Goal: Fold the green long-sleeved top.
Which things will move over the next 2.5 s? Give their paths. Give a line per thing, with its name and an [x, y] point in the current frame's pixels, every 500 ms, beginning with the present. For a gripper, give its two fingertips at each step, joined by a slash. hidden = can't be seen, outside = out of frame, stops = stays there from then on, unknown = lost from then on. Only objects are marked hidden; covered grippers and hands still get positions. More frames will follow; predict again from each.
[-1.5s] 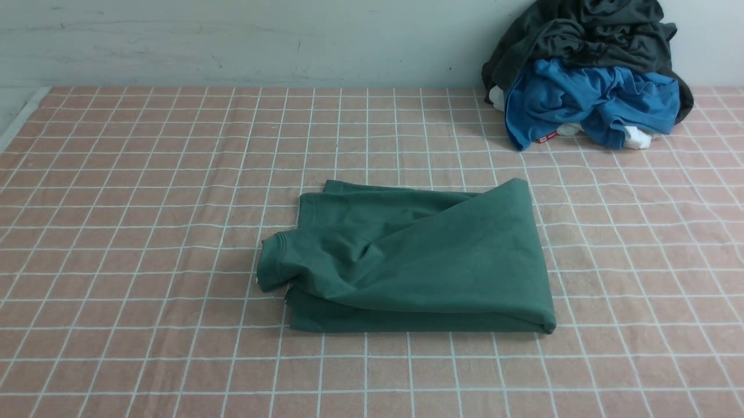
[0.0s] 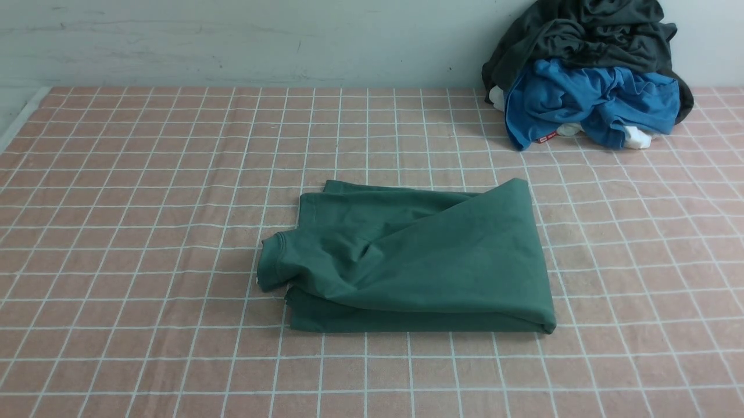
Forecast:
robot's left gripper: outside outside outside [11, 415]/[11, 415] stops

